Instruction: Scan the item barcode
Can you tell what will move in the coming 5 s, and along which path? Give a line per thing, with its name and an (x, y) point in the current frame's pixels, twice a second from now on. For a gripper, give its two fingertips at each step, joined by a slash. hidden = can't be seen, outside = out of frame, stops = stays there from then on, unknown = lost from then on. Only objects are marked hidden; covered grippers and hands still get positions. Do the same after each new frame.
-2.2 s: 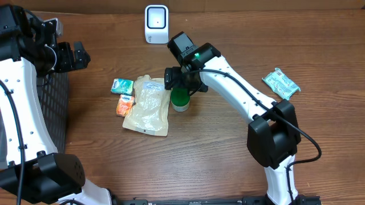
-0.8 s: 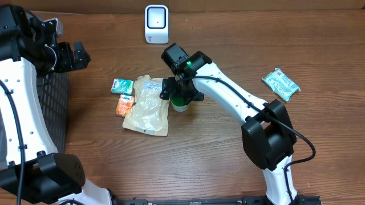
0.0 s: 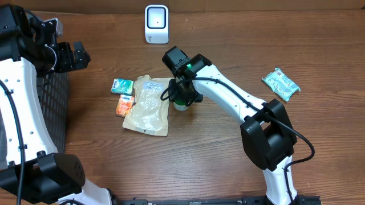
jar with green lid: (182, 99) (185, 98) (188, 106) stops
robot's right gripper: (175, 100)/(191, 99) (179, 104)/(192, 95) (192, 115)/(190, 98) (198, 110)/(195, 86) (182, 93)/(202, 78) (180, 91)/(204, 88) (176, 98)/(200, 95) (179, 101)/(203, 100) (177, 102)/(201, 101) stops

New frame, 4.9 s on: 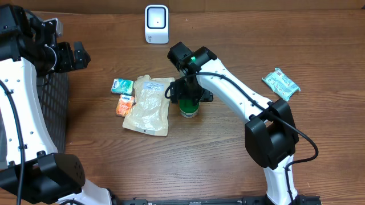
jar with green lid: (189, 105) (189, 105) (191, 105) (194, 101) (196, 98) (197, 95) stops
robot's right gripper: (177, 104)/(201, 102) (180, 106)/(201, 104) (184, 105)/(198, 102) (192, 108)/(197, 95) (189, 110)/(189, 95) (190, 97)/(201, 86) (186, 97)/(205, 85) (188, 90)/(210, 78) (187, 89)/(207, 78) (182, 89)/(203, 77) (184, 90)/(206, 79)

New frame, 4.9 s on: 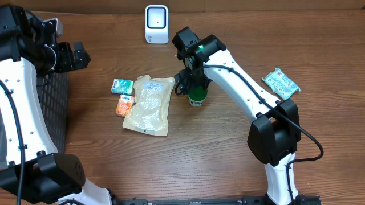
jar with green lid: (197, 94) (197, 94) (197, 94) (200, 93) (202, 94) (184, 83) (190, 61) (188, 53) (163, 5) stops
robot's right gripper: (185, 91)/(207, 79) (185, 94)/(206, 83) (187, 96)/(206, 86) (193, 96)/(209, 88) (196, 96)/(209, 89) (178, 84)/(190, 77) (194, 62)/(198, 58) (187, 57)/(193, 49) (161, 12)/outside (159, 12)/outside (160, 10)/outside

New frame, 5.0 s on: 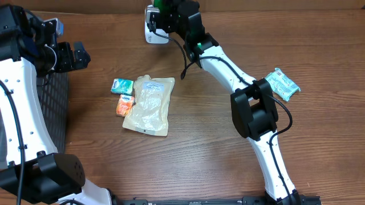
jar with green lid: (161, 3) (161, 3) (160, 6) (159, 9) (158, 6) (156, 3) (163, 20) (194, 60) (222, 81) (245, 73) (258, 69)
robot's right gripper: (160, 10)/outside (163, 13)/outside (160, 14)/(159, 1) (161, 20)/(158, 7) (160, 16)/(157, 3) (157, 12)/outside (162, 22)/(162, 6) (195, 60)/(203, 44) (216, 84)/(225, 75) (245, 69)/(257, 63) (250, 68)/(263, 62)

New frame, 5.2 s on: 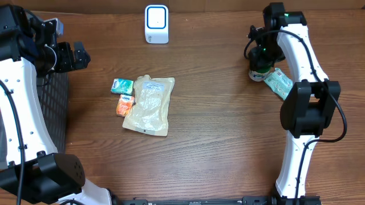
beige plastic food pouch: (149, 106) (149, 106) (149, 106) (149, 106) (149, 106) (149, 106) (146, 105) (157, 103) (193, 106) (217, 113) (213, 116)
robot's right gripper: (254, 68)/(267, 63) (249, 71)/(272, 62) (243, 49)/(268, 44) (218, 42)/(233, 45) (174, 79)/(187, 80) (162, 99)/(173, 101) (156, 103)/(163, 104) (165, 104)/(165, 104) (205, 97)/(206, 97) (225, 108)/(225, 107) (222, 100)/(222, 100)

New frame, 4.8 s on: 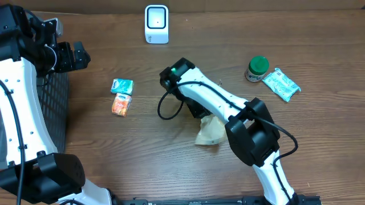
beige plastic food pouch: (213, 116) hidden hidden (208, 114) (205, 113) (205, 113) (204, 113) (197, 115) (191, 117) stops
robot's left gripper: (61, 65)/(90, 58) (61, 65)/(90, 58) (61, 65)/(90, 58) (61, 65)/(90, 58) (61, 65)/(90, 58) (61, 65)/(90, 58) (61, 65)/(90, 58) (61, 65)/(90, 58) (61, 65)/(90, 58) (60, 60)/(89, 54) (83, 62)/(88, 59)
robot's right gripper: (219, 111)/(220, 110) (229, 88)/(229, 88) (221, 89)/(221, 88) (197, 114)/(203, 108) (173, 115)/(180, 111) (213, 86)/(222, 82) (220, 105)/(226, 102) (204, 101)/(209, 101) (191, 97)/(197, 98) (222, 80)/(232, 81) (225, 81)/(240, 82)

